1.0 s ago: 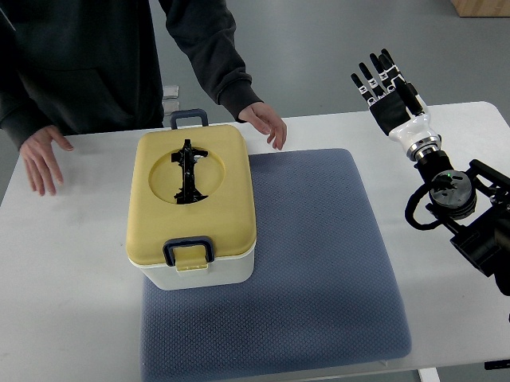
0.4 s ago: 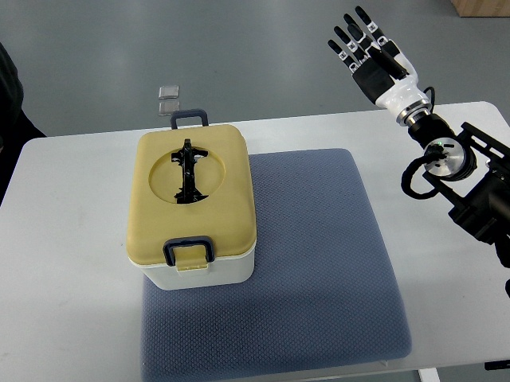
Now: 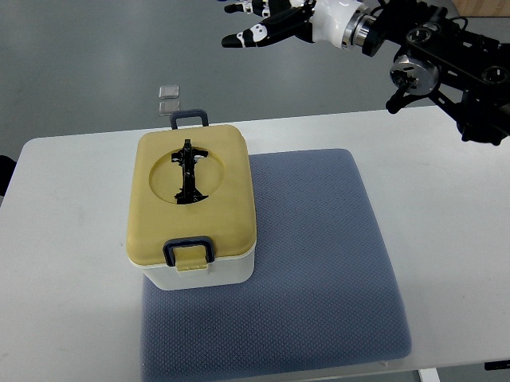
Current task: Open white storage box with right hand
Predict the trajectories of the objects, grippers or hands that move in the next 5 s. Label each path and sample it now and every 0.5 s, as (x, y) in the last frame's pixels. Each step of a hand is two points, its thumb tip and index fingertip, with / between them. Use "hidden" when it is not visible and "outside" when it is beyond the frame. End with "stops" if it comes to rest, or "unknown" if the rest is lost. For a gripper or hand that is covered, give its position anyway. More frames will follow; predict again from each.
yellow lid with black handle: (191, 193) (191, 193) (191, 193) (191, 193) (193, 184) (277, 142) (354, 166) (348, 207) (324, 228) stops
black and white robot hand: (223, 43)/(226, 9) (210, 142)/(139, 93) (212, 153)/(150, 123) (206, 173)/(164, 159) (200, 152)/(179, 153) (290, 100)/(267, 101) (359, 132)/(339, 132) (338, 182)/(312, 174) (319, 202)/(276, 177) (375, 178)/(314, 140) outside

